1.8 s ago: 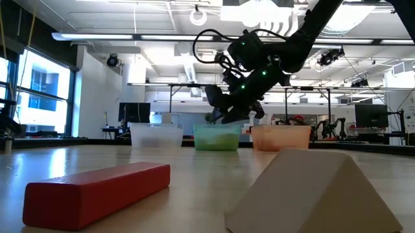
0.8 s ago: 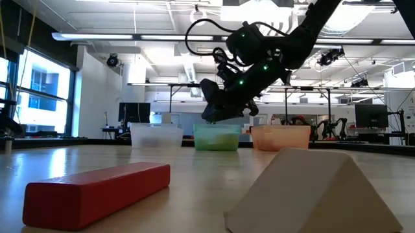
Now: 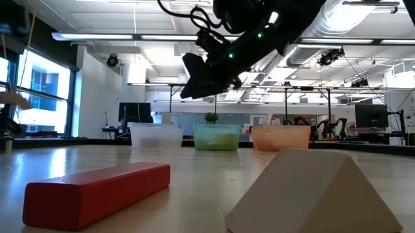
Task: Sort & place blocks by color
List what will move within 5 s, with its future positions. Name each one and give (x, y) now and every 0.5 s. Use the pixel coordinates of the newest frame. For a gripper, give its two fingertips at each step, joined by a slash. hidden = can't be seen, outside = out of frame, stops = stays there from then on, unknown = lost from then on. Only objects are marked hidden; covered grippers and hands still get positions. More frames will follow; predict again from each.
wooden arch block: (12, 100) (79, 79) (116, 79) (143, 77) (150, 99) (153, 116) hidden hidden hidden hidden hidden
robot's left gripper: (5, 116)/(6, 117) (74, 85)/(78, 85) (108, 80)/(113, 81) (137, 77)/(142, 77) (145, 98)/(150, 99) (147, 114)/(154, 114) (154, 112)/(162, 110) (138, 95)/(142, 90) (108, 60)/(107, 47) (90, 51)/(86, 34) (88, 53)/(84, 37)
robot's right gripper: (182, 95)/(191, 96) (171, 91)/(179, 95) (169, 89)/(177, 93) (169, 89)/(177, 94) (169, 90)/(177, 94) (170, 93)/(178, 98) (165, 84)/(170, 92) (148, 37)/(147, 48) (155, 0)/(143, 14) (163, 4)/(142, 18) outside

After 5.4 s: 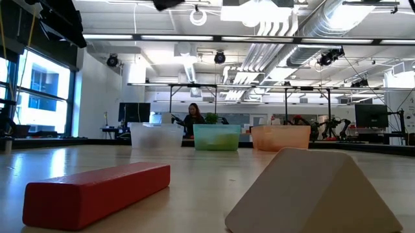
red rectangular block: (99, 194) (103, 192) (107, 191) (112, 190) (139, 179) (181, 145) (220, 121) (248, 107) (272, 91) (290, 87) (289, 99)
robot's left gripper: (90, 53)/(87, 38) (90, 53)/(87, 38) (90, 53)/(87, 38) (90, 53)/(87, 38) (92, 53)/(89, 39) (81, 81)/(78, 72) (76, 91)/(74, 82) (64, 86)/(56, 74) (61, 85)/(52, 72) (61, 85)/(51, 73) (64, 85)/(57, 72)
robot's right gripper: outside (139, 47)/(108, 53) (150, 148)/(115, 140) (166, 204)/(137, 194) (162, 200)/(152, 196) (189, 137)/(187, 132) (220, 124)/(221, 120) (258, 108)/(259, 104) (267, 95)/(268, 91) (302, 93)/(304, 89) (281, 101)/(285, 101)

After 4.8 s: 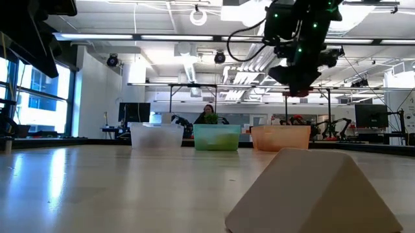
red rectangular block: (295, 93) (280, 109) hidden hidden hidden hidden hidden hidden hidden hidden hidden
robot's left gripper: (65, 85)/(56, 73) (64, 84)/(58, 71) (45, 91)/(30, 80) (13, 95)/outside outside outside outside outside outside outside outside
robot's right gripper: (294, 96)/(298, 95) (277, 111)/(281, 111) (276, 117)/(285, 117) (266, 113)/(278, 114) (256, 106)/(267, 108) (253, 102)/(264, 103) (252, 100)/(263, 102) stops

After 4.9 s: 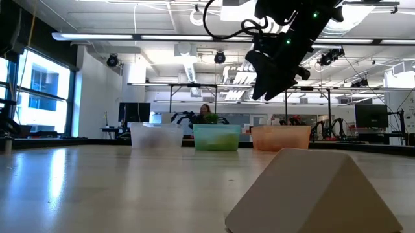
yellow block: hidden hidden hidden hidden hidden hidden (53, 141) (106, 137) (178, 116) (204, 98) (204, 111)
robot's left gripper: outside outside outside outside outside outside (51, 159)/(53, 160) (126, 147)/(128, 148) (194, 122)/(197, 121) (208, 93)/(210, 92) (202, 109)/(206, 107)
robot's right gripper: (254, 99)/(264, 100) (254, 99)/(265, 100) (254, 99)/(264, 100) (254, 100)/(265, 100) (254, 100)/(265, 101) (254, 99)/(264, 100) (254, 97)/(264, 99) (251, 91)/(261, 94) (254, 85)/(264, 90) (257, 82)/(266, 87) (258, 82)/(267, 87)

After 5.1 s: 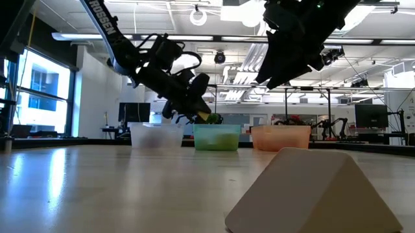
wooden triangular block: (313, 196) (313, 196) (313, 196) (313, 196) (313, 196) (313, 196) (313, 196) (297, 185) (272, 167) (247, 149) (161, 107)
robot's left gripper: (204, 110)/(208, 108) (205, 102)/(211, 99) (197, 80)/(203, 73) (173, 65)/(178, 58) (139, 71)/(143, 67) (136, 75)/(141, 70) (138, 73)/(144, 68) (139, 73)/(144, 68) (137, 74)/(143, 69) (136, 76)/(140, 70) (134, 60)/(134, 51)
robot's right gripper: (258, 82)/(267, 87) (258, 82)/(267, 88) (237, 48)/(242, 61) outside outside outside (360, 67)/(278, 100) (354, 168)/(275, 169) (318, 179)/(268, 180) (235, 135)/(224, 140) (158, 96)/(163, 103)

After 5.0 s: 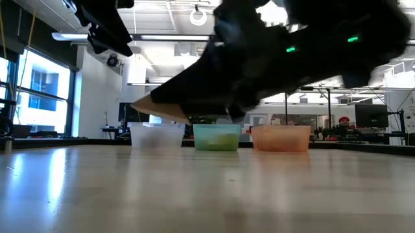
wooden triangular block: (161, 107) (144, 90) (159, 91) (167, 99) (166, 106) hidden hidden hidden hidden hidden hidden
robot's left gripper: (134, 60)/(134, 51) (122, 70)/(121, 61) (118, 71)/(116, 62) (119, 69)/(116, 60) (118, 76)/(115, 70) (119, 76)/(115, 70) (118, 80)/(115, 75) (120, 71)/(118, 67) stops
robot's right gripper: (158, 96)/(163, 103) (135, 83)/(141, 87) (155, 90)/(160, 91) (161, 97)/(166, 99) (160, 101)/(166, 105) (154, 89)/(166, 95) (159, 76)/(169, 82) (217, 55)/(224, 62) (271, 42)/(275, 53) (298, 45)/(299, 56) (303, 62)/(304, 72)

